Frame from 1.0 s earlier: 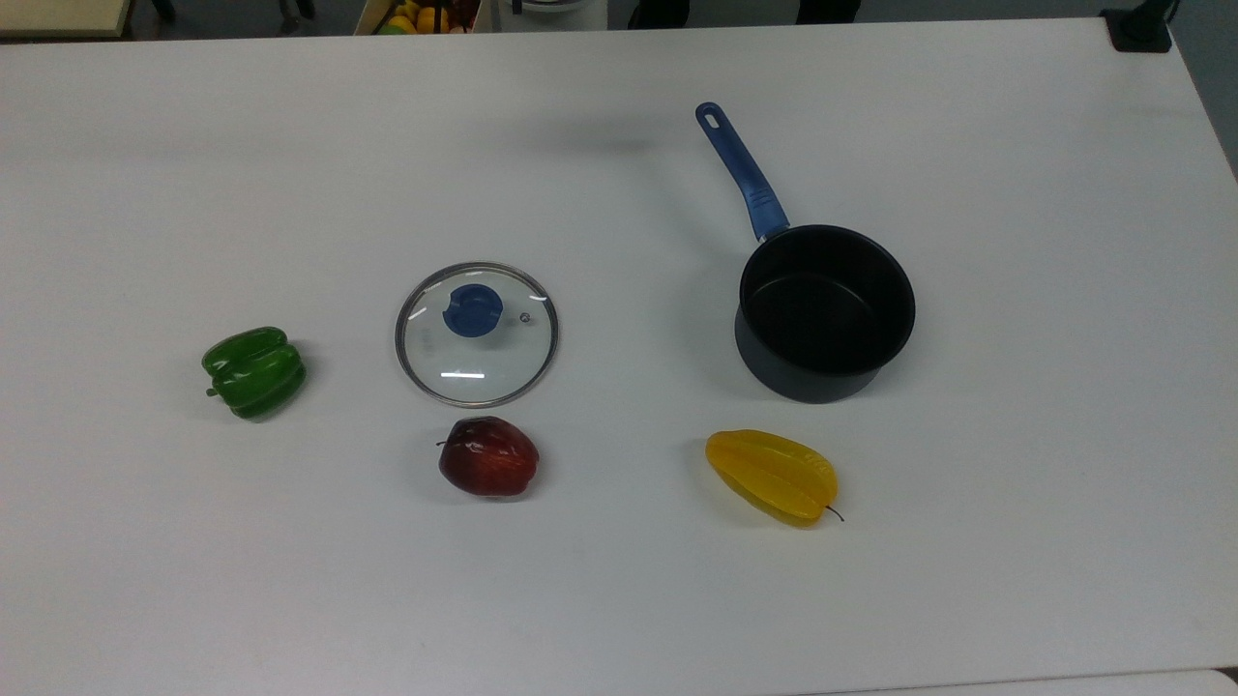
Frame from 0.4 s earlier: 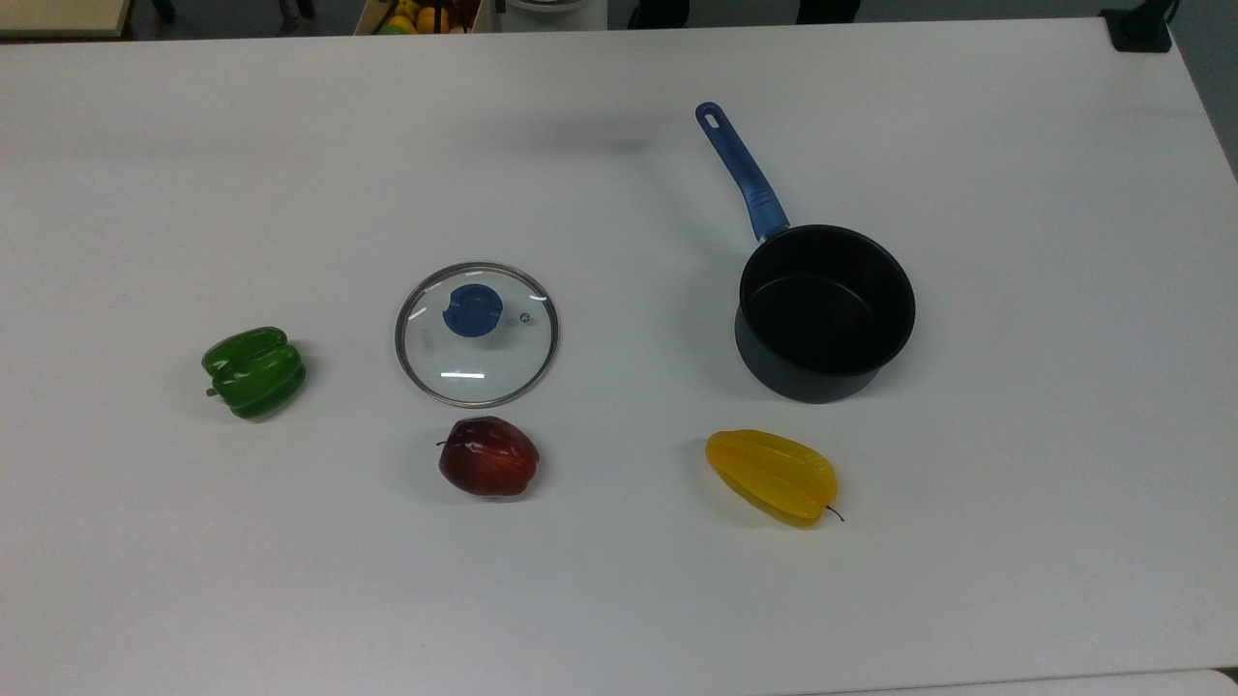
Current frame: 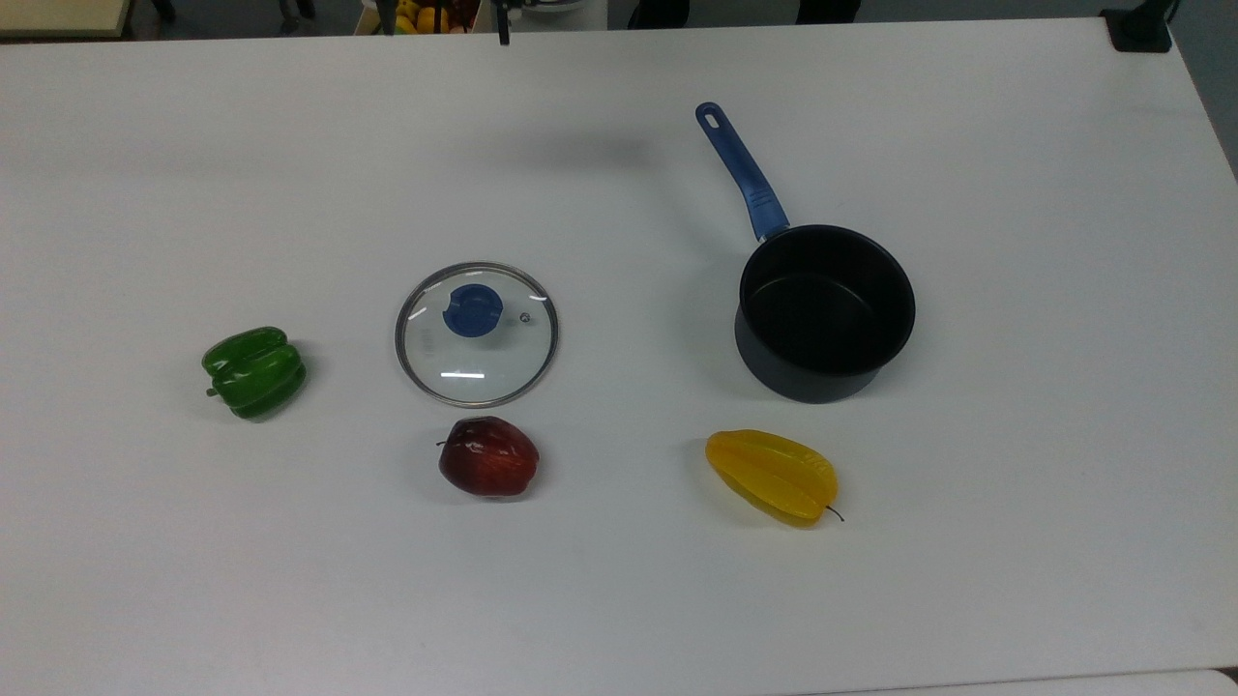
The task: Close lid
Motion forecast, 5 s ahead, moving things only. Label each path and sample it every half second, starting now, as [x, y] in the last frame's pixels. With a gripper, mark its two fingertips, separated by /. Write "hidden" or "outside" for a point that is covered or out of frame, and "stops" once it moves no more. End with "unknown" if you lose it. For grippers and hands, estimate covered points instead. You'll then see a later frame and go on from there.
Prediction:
glass lid with blue knob: [476, 334] [476, 334] [476, 334] [476, 334] [476, 334] [476, 334] [476, 334] [480, 328] [508, 297] [616, 272] [782, 265]
gripper: [394, 28]/[499, 37] [411, 139]/[507, 146] [414, 228]/[502, 239] [419, 285]/[502, 301] [427, 301]/[507, 317] [440, 311]/[503, 322] [444, 313]/[500, 323] [443, 310]/[497, 320] [449, 277]/[507, 288] [586, 245]/[650, 251] [760, 240]/[823, 238]

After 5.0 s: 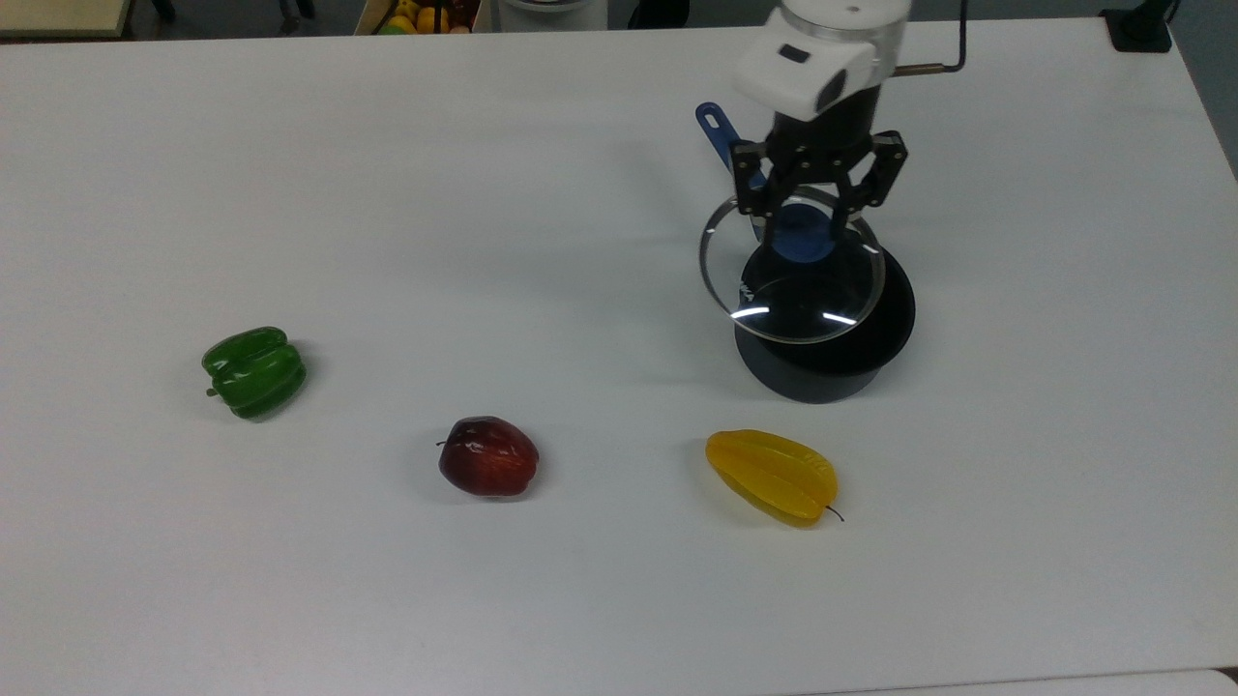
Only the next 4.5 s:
glass lid with blue knob: [793, 265] [820, 298] [822, 303] [833, 300] [841, 296] [837, 298] stops
gripper: [767, 241]/[830, 238] [803, 278]/[862, 272] [806, 283]/[864, 276] [829, 275]/[887, 267] [828, 275]/[886, 268] [826, 278]/[883, 271] [819, 281]/[876, 275] [809, 282]/[881, 274] [779, 270]/[875, 264] [534, 190]/[639, 201]

